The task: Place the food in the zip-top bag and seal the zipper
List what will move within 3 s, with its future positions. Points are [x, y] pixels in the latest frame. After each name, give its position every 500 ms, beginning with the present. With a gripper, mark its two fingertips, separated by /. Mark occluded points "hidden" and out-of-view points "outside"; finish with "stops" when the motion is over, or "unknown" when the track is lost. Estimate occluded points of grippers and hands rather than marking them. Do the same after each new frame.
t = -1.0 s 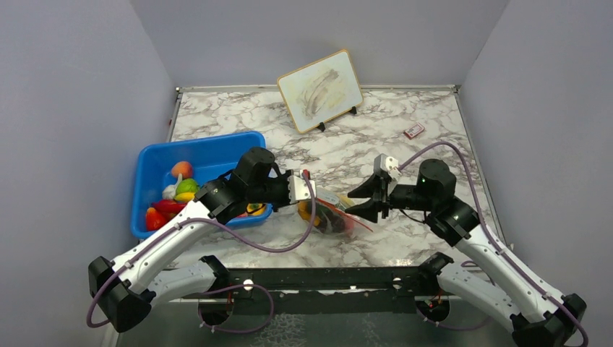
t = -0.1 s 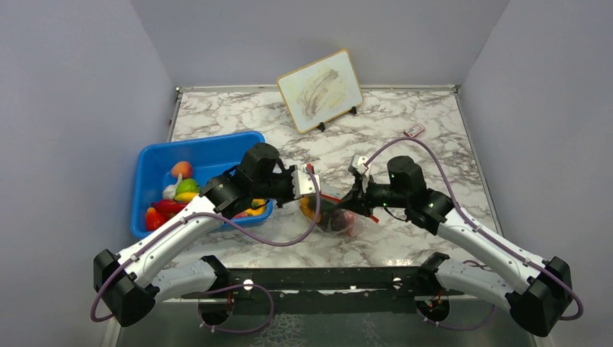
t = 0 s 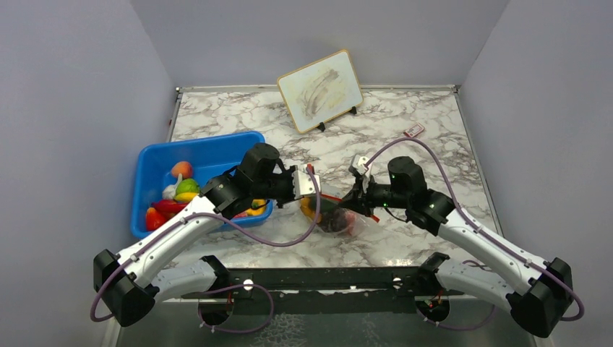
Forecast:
clear zip-top bag of food with red zipper: [335, 214] [341, 207] [343, 210] [335, 223] [338, 214] [343, 204] [348, 193]
robot's left gripper: [309, 191]/[310, 192] [303, 189]/[304, 190] [302, 189]/[302, 190] [298, 189]/[299, 193] [289, 156]/[298, 170] [280, 149]/[302, 173] [271, 143]/[299, 159]
robot's right gripper: [339, 203]/[339, 202] [353, 190]/[354, 189] [357, 191]/[358, 189] [348, 206]/[348, 205] [351, 176]/[353, 175] [350, 156]/[376, 146] [363, 153]/[391, 144]

